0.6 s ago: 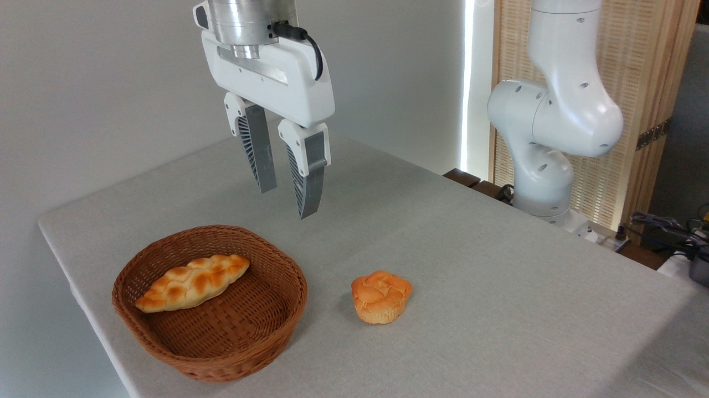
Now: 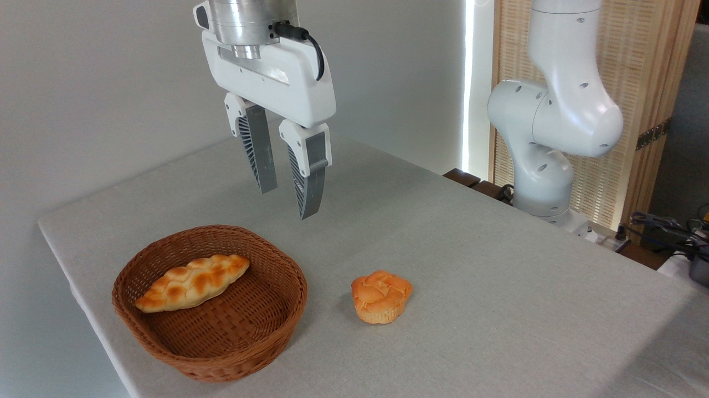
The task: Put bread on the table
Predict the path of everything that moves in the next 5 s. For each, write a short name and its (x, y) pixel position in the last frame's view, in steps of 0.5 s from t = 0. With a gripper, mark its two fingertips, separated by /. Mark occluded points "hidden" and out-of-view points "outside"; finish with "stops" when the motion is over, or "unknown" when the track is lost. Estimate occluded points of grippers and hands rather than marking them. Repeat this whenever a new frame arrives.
long braided bread loaf: (192, 283) (192, 283) (192, 283) (192, 283) (192, 283) (192, 283) (188, 277) (185, 272) (194, 260) (256, 224) (313, 214)
robot gripper: (268, 190)/(308, 216) (245, 210)/(279, 238) (221, 229)/(249, 260) (202, 246)/(225, 279) (198, 252)/(222, 286) (196, 263)/(217, 294) (193, 257)/(211, 283) (190, 250)/(204, 273) (200, 239)/(212, 257) (262, 206)/(273, 220) (315, 197)/(327, 211)

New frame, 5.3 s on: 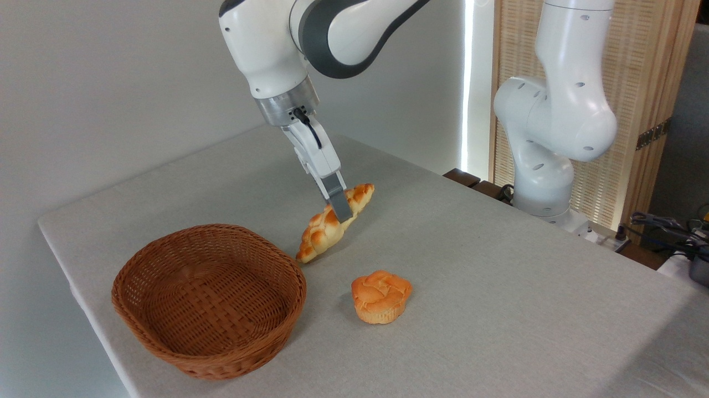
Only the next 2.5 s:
long braided bread loaf: (333, 223) (335, 223) (330, 222) (339, 232) (348, 241) (350, 243)
robot gripper: (333, 207)/(346, 220) (335, 208)/(347, 221) (329, 206)/(342, 220) (293, 192)/(316, 212) (257, 179)/(290, 205) (247, 177)/(282, 204)

